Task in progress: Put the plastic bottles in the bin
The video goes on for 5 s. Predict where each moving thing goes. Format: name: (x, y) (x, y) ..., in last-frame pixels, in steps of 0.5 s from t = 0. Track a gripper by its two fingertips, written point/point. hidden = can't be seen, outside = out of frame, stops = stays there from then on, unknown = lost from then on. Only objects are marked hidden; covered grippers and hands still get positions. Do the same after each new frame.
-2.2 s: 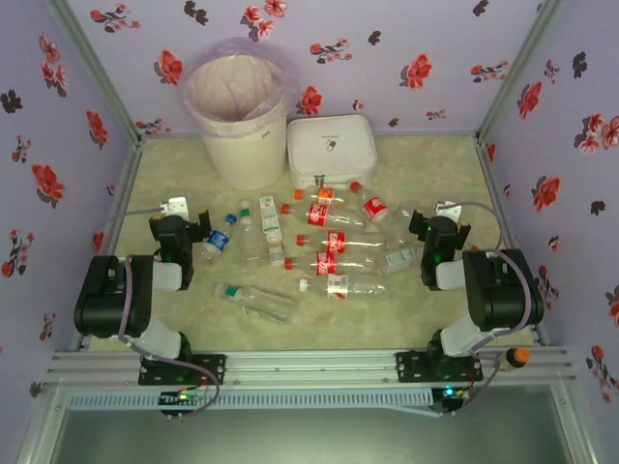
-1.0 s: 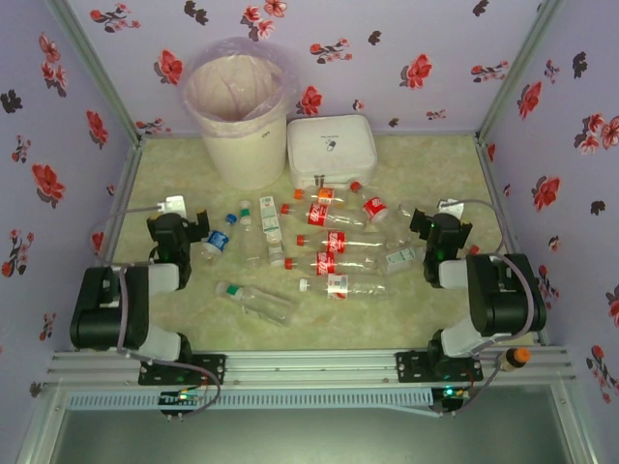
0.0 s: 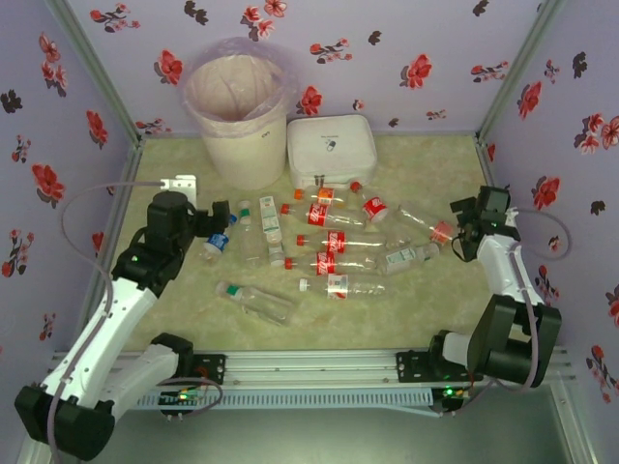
clear bottle with red cap and pink label: (434, 227) (434, 227) (435, 215) (425, 186) (365, 189) (332, 196) (324, 195) (312, 157) (262, 104) (216, 64) (230, 88)
robot's left gripper: (179, 202)/(219, 202) (190, 207)/(229, 208) (189, 205)/(227, 203) (217, 186)/(252, 184) (268, 182)/(298, 187) (306, 199)/(334, 209) (317, 201)/(331, 206) (312, 183)/(324, 187) (216, 69)/(231, 69) (210, 74)/(223, 72) (218, 94)/(238, 93)
robot's right gripper: (461, 211)/(470, 244) (449, 218)/(451, 250) (453, 216)/(455, 237) (456, 175)/(465, 192) (371, 165)/(385, 170) (334, 174)/(346, 177) (328, 171)/(340, 174) (334, 158)/(359, 164) (386, 174)/(418, 187) (397, 189)/(430, 201) (403, 192)/(436, 206)

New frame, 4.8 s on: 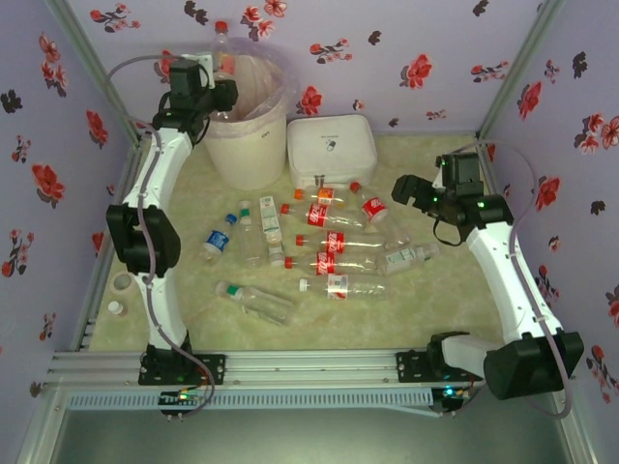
clear bottle with red cap and pink label: (223, 72) (240, 111) (243, 119) stops
clear bottle with white and green label: (406, 258) (406, 258) (406, 258) (406, 258) (406, 256) (416, 249) (409, 225) (367, 208) (342, 202) (332, 189) (321, 177)
robot's left gripper: (218, 87)/(231, 86) (217, 95)/(243, 94) (211, 88)/(244, 88) (222, 97)/(260, 107) (249, 209)/(282, 213) (257, 197)/(289, 199) (281, 186)/(308, 187) (321, 200)/(344, 206) (322, 199)/(344, 201) (329, 198)/(342, 199) (311, 178)/(325, 180)
robot's right gripper: (401, 190)/(434, 204) (409, 196)/(441, 212) (428, 212)/(459, 234) (423, 239)/(439, 262) (420, 240)/(428, 261) (431, 243)/(435, 255) (440, 201)/(445, 213) (364, 175)/(372, 181) (335, 174)/(343, 178) (333, 171)/(345, 177) (374, 156)/(399, 170)

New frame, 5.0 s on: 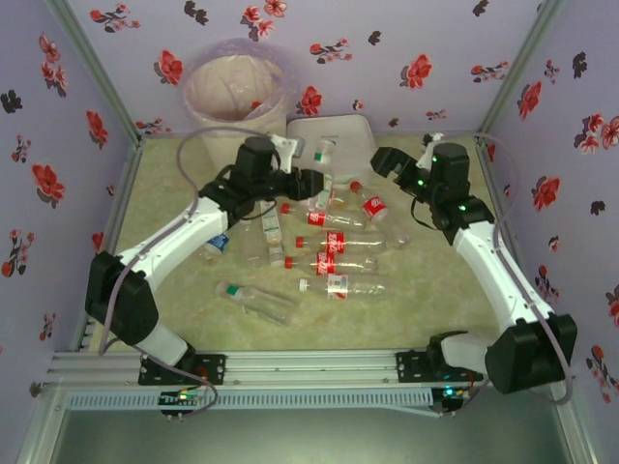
clear bottle with white and green label: (321, 177) (263, 68) (235, 87) hidden hidden hidden hidden hidden hidden hidden hidden
robot's left gripper: (310, 176)/(324, 179) (251, 70)/(268, 71) (228, 86)/(244, 86) (228, 109)/(243, 109) (225, 112)/(258, 119) (205, 90)/(243, 99) (200, 165)/(238, 170) (225, 207)/(258, 204) (224, 208)/(258, 205) (224, 206)/(258, 204) (235, 198)/(267, 194)
robot's right gripper: (375, 156)/(400, 171) (394, 178)/(421, 196) (398, 203)/(428, 220) (395, 216)/(425, 232) (399, 232)/(430, 249) (403, 238)/(438, 247) (402, 234)/(429, 232) (394, 231)/(420, 224) (388, 236)/(414, 231) (391, 234)/(413, 231) (412, 232)/(432, 231)

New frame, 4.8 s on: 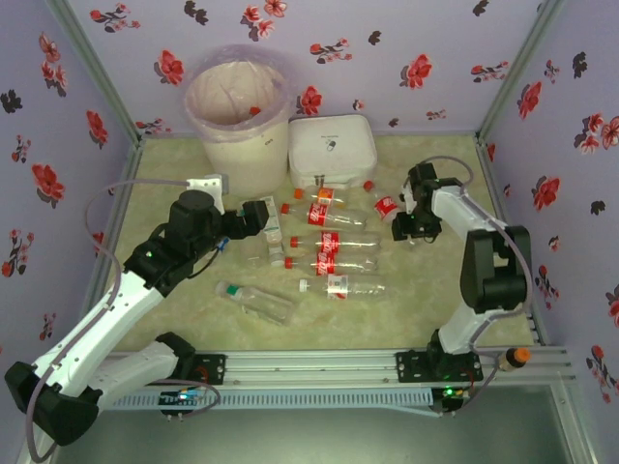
Coca-Cola bottle with red cap: (392, 213) (368, 217) (345, 222) (326, 226) (319, 213) (286, 157) (245, 91) (242, 92) (249, 114) (251, 118) (252, 118)
robot's left gripper: (228, 207)/(262, 204) (266, 186)/(293, 186) (303, 180)/(330, 181) (314, 179)/(324, 180) (309, 177)/(317, 177) (264, 105)/(272, 105) (181, 36)/(188, 33) (201, 52)/(209, 49) (242, 84)/(251, 84) (236, 98)/(259, 100) (224, 80)/(259, 81)
robot's right gripper: (400, 237)/(419, 236) (387, 244)/(405, 244) (346, 252)/(360, 250) (333, 258)/(347, 254) (327, 256)/(354, 249) (354, 236)/(387, 231) (362, 239)/(396, 236) (370, 246)/(405, 241) (367, 236)/(402, 229) (373, 236)/(409, 229) (367, 245)/(401, 232)

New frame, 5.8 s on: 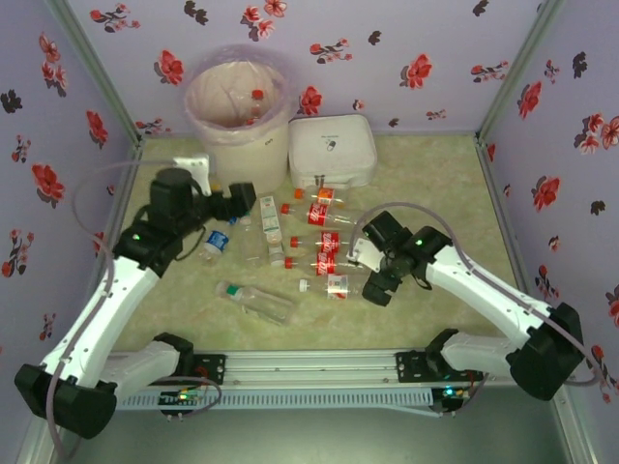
clear bottle with white cap and red-white label: (345, 286) (345, 286) (346, 283) (346, 279) (334, 255) (321, 231) (317, 214) (315, 198) (259, 89) (240, 70) (239, 73)
robot's left gripper: (218, 187)/(251, 185) (227, 238)/(257, 229) (225, 241)/(254, 231) (225, 240)/(254, 230) (259, 213)/(280, 210) (293, 209)/(310, 208) (304, 205)/(313, 204) (301, 182)/(310, 181) (236, 67)/(247, 65) (212, 41)/(222, 36) (225, 67)/(236, 64)
robot's right gripper: (373, 292)/(388, 258) (367, 302)/(373, 268) (368, 301)/(373, 275) (370, 291)/(375, 274) (351, 261)/(361, 249) (331, 250)/(342, 240) (328, 250)/(340, 239) (334, 243)/(365, 221) (361, 236)/(398, 220) (376, 241)/(414, 226) (384, 251)/(422, 235)

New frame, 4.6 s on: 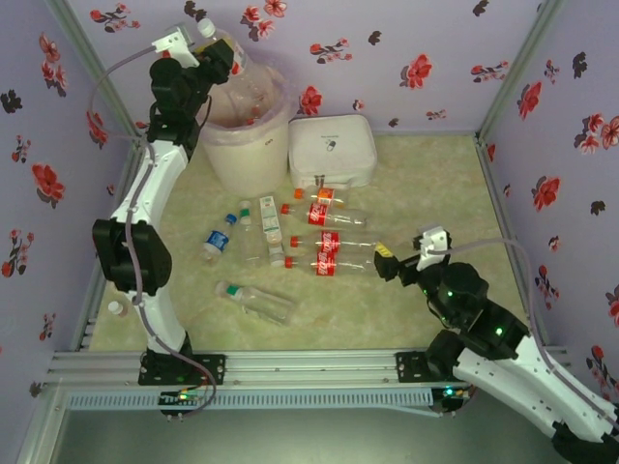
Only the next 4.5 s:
clear bottle with red cap and pink label: (243, 132) (243, 132) (243, 132) (241, 133) (240, 133) hidden hidden (230, 126) stops
clear bottle with white cap and red-white label: (236, 66) (240, 75) (244, 85) (249, 96) (254, 107) (257, 115) (259, 122) stops
robot's left gripper: (214, 44)/(224, 39) (225, 66)/(236, 64) (228, 67)/(238, 65) (241, 76)/(251, 74) (251, 97)/(262, 98) (237, 89)/(266, 91) (202, 82)/(241, 85) (196, 200)/(231, 196) (178, 237)/(207, 220) (177, 236)/(204, 217)
robot's right gripper: (380, 243)/(418, 228) (382, 252)/(419, 236) (374, 255)/(410, 238) (373, 256)/(409, 238) (373, 257)/(408, 239) (368, 260)/(402, 241) (362, 265)/(393, 243) (326, 271)/(347, 247) (274, 315)/(289, 282) (267, 318)/(280, 290)

